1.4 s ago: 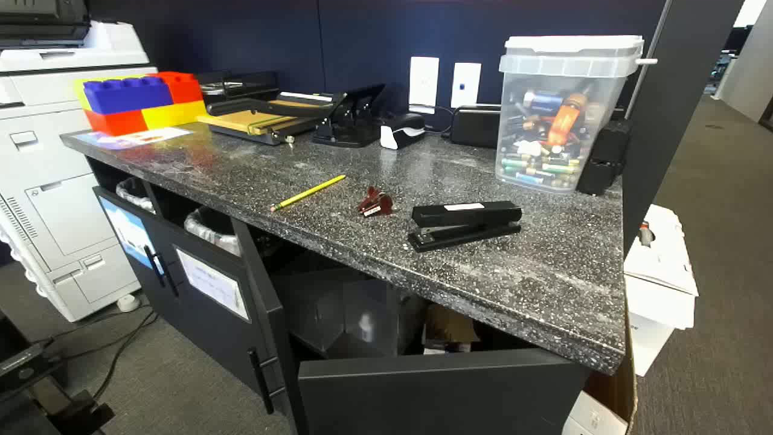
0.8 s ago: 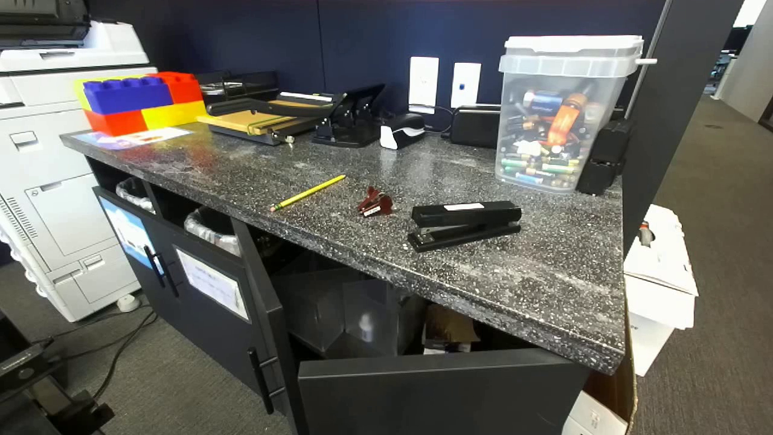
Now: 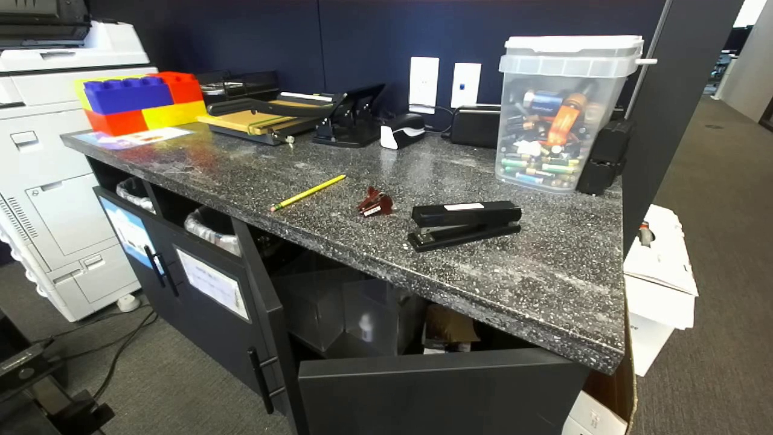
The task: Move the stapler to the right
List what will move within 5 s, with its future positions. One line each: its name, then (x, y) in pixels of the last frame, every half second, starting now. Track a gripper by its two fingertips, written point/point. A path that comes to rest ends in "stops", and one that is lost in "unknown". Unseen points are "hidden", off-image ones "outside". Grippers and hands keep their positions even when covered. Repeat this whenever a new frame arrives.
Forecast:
black stapler: (465, 225) (465, 225) (465, 225) (465, 225) (465, 225) (465, 225) (470, 227) (488, 226) (515, 227) (535, 234) (547, 245)
gripper: outside outside outside (430, 126)/(376, 113) (465, 191)/(417, 173) (471, 221)/(428, 201) (473, 248)/(443, 232) (475, 244)/(456, 235) (551, 227)/(517, 225) (550, 253)/(516, 253) (576, 262)/(541, 263)

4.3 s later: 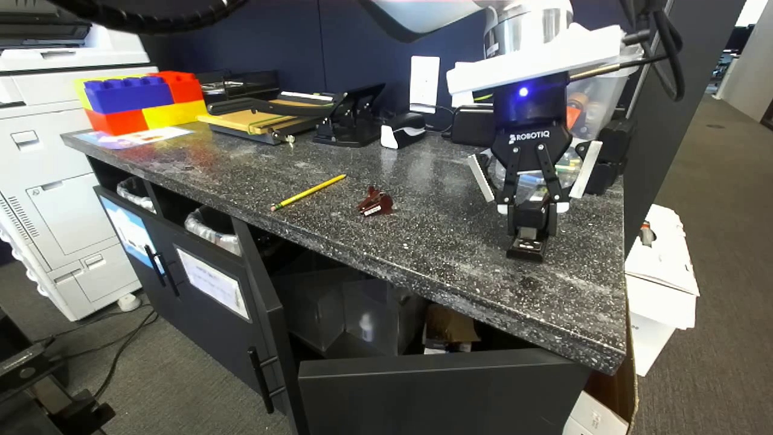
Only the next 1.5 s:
black stapler: (529, 228) (542, 240) (554, 251) (564, 260)
gripper: (551, 236)/(516, 236) (562, 257)/(527, 258) (582, 274)/(543, 276) (640, 225)/(554, 233)

